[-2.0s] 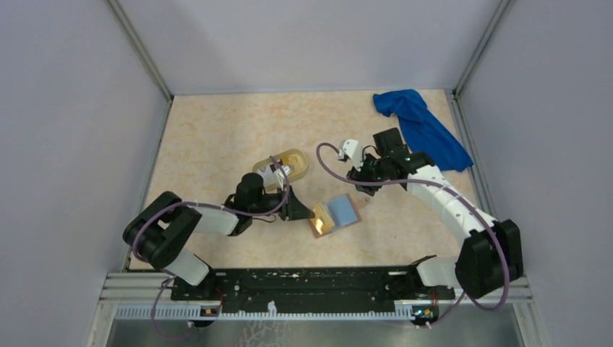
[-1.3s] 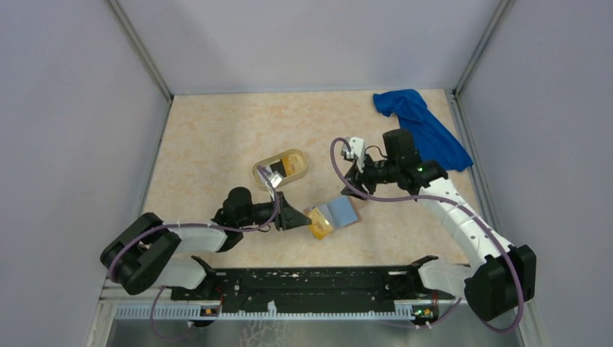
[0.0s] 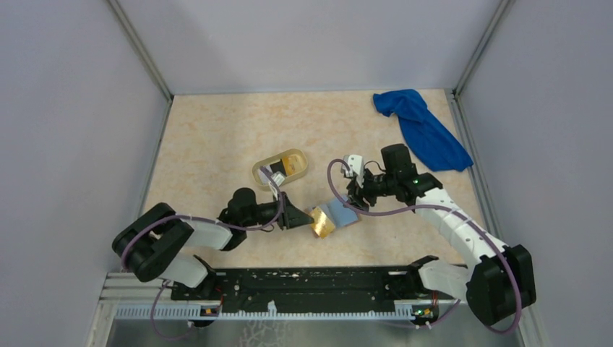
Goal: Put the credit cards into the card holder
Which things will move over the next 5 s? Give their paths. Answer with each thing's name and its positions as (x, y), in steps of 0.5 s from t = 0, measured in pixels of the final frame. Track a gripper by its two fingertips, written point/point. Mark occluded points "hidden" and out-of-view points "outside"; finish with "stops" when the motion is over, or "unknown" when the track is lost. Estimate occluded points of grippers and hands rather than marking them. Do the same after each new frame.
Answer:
gold credit card: (322, 222) (324, 219) (326, 219) (328, 219) (330, 218) (333, 217) (329, 218) (327, 219) (330, 218) stops
robot's left gripper: (314, 219)/(314, 219) (317, 220)/(317, 220) (319, 215)/(319, 215) (321, 216)/(321, 216) (323, 215)/(323, 215) (325, 213)/(325, 213) (323, 214)/(323, 214) (318, 216)/(318, 216) (323, 212)/(323, 212) stops
robot's right gripper: (344, 204)/(347, 189) (348, 208)/(353, 196) (349, 211)/(354, 202) stops

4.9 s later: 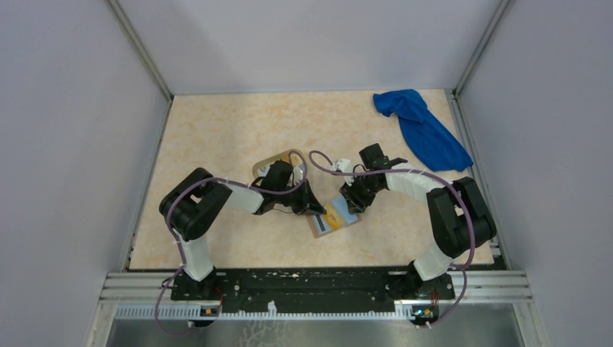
robot's right gripper: (349, 212)/(354, 204) (348, 212)/(353, 204) (349, 212)/(353, 205) (348, 213)/(353, 205) (348, 213)/(353, 205) (348, 213)/(353, 205) (343, 205)/(347, 196) (326, 222)/(326, 221) (322, 217)/(322, 216) (325, 216)/(325, 215) (329, 214)/(329, 214)

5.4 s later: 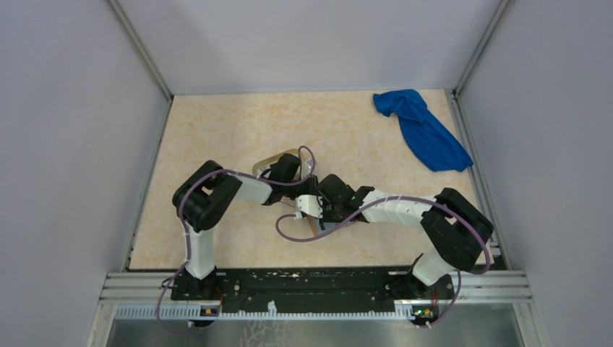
robot's left gripper: (330, 210)/(331, 209) (322, 210)/(325, 209) (299, 196)/(310, 205) (286, 205)/(297, 208) (299, 216)/(307, 217) (307, 210)/(319, 208) (308, 207)/(314, 206) (305, 208)/(312, 207) (307, 207)/(312, 207) (306, 205)/(311, 205) (272, 163)/(291, 162)
robot's right gripper: (333, 213)/(333, 213) (335, 207)/(335, 206) (339, 206)/(342, 192) (346, 215)/(351, 205) (354, 208)/(359, 202) (355, 215)/(358, 211) (352, 223)/(353, 221) (356, 215)/(358, 211) (347, 211)/(348, 208) (337, 217)/(338, 215) (338, 197)/(341, 186)

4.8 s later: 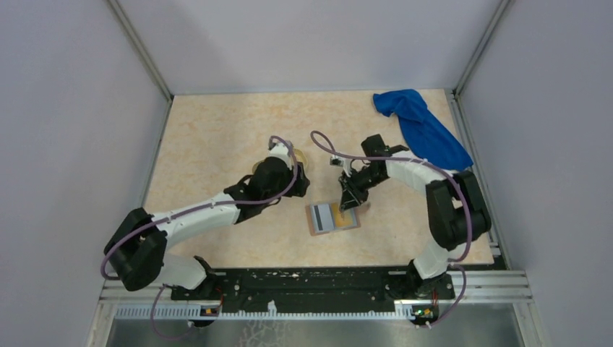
robot's left gripper: (290, 179)/(307, 181) (278, 157)/(288, 154) (277, 167)/(288, 163) (280, 164)/(290, 160) (283, 162)/(292, 158) (286, 163)/(296, 159) (285, 163)/(297, 158) (282, 164)/(296, 159) stops
robot's right gripper: (339, 210)/(340, 207) (327, 179)/(331, 167) (329, 187)/(333, 177) stops

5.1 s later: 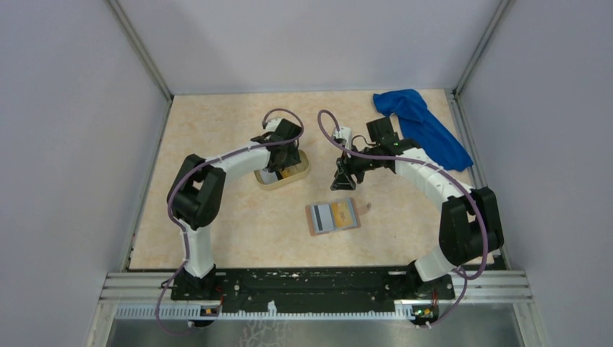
robot's left gripper: (277, 166)/(294, 161) (276, 169)/(292, 164) (271, 173)/(289, 168) (279, 172)/(289, 169) (273, 176)/(285, 172) (271, 173)/(291, 166) (275, 170)/(291, 164) (277, 170)/(291, 166) stops
robot's right gripper: (331, 188)/(334, 178) (331, 187)/(334, 177) (331, 186)/(334, 176) (330, 186)/(333, 176) (329, 187)/(332, 176) (329, 187)/(332, 176) (329, 187)/(332, 176) (329, 187)/(332, 177) (328, 187)/(330, 176) (308, 183)/(312, 174) (291, 171)/(298, 164)

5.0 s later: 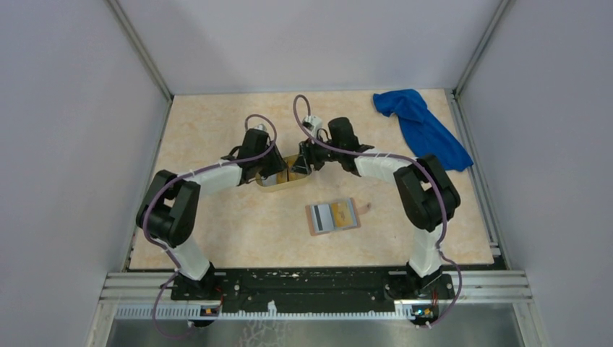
gold credit card: (284, 173) (284, 173) (284, 173) (287, 165) (291, 155) (308, 167) (311, 185) (314, 191) (319, 196) (326, 199) (334, 203)
robot's left gripper: (280, 170)/(287, 167) (280, 169)/(287, 166) (281, 169)/(287, 166) (275, 170)/(289, 163) (266, 158)/(283, 154) (287, 185)/(292, 191) (307, 182)/(308, 191) (314, 188)/(314, 188) (315, 200)/(315, 200) (312, 195)/(314, 202) (298, 210)/(303, 212)
robot's right gripper: (289, 170)/(297, 163) (286, 174)/(293, 169) (283, 177)/(287, 175) (286, 174)/(286, 174) (297, 158)/(297, 158) (324, 171)/(324, 171) (319, 185)/(319, 185) (318, 177)/(316, 164) (320, 198)/(319, 193) (319, 198)/(319, 197) (338, 200)/(338, 200)

